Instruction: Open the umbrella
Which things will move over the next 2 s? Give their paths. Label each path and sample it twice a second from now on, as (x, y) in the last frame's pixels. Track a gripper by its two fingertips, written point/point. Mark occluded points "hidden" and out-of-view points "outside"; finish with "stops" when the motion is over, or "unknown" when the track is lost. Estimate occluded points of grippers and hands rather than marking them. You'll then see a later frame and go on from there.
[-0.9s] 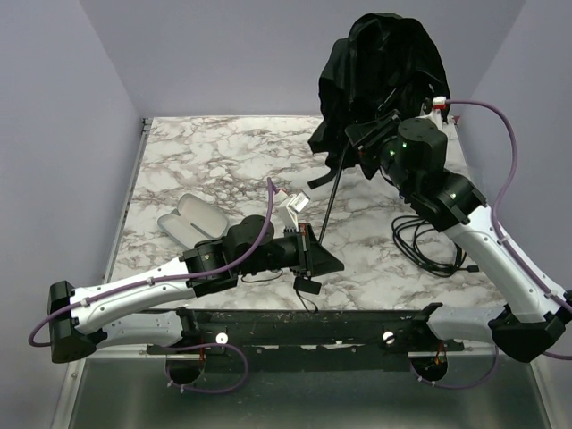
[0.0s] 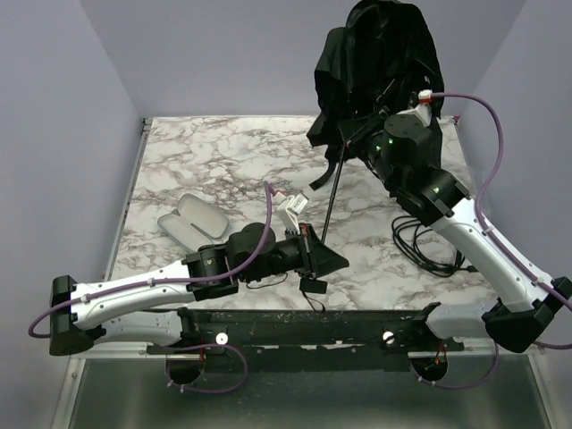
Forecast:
black folding umbrella: (377, 88) (367, 74) (353, 58) (343, 51) (349, 48)
robot's left gripper: (349, 264)/(349, 264) (357, 252)/(357, 252) (362, 243)/(362, 243) (367, 238)/(367, 238) (365, 235)/(365, 235)
robot's right gripper: (347, 121)/(349, 123) (337, 97)/(340, 100) (334, 81)/(337, 83) (333, 67)/(337, 69) (334, 59)/(337, 61)

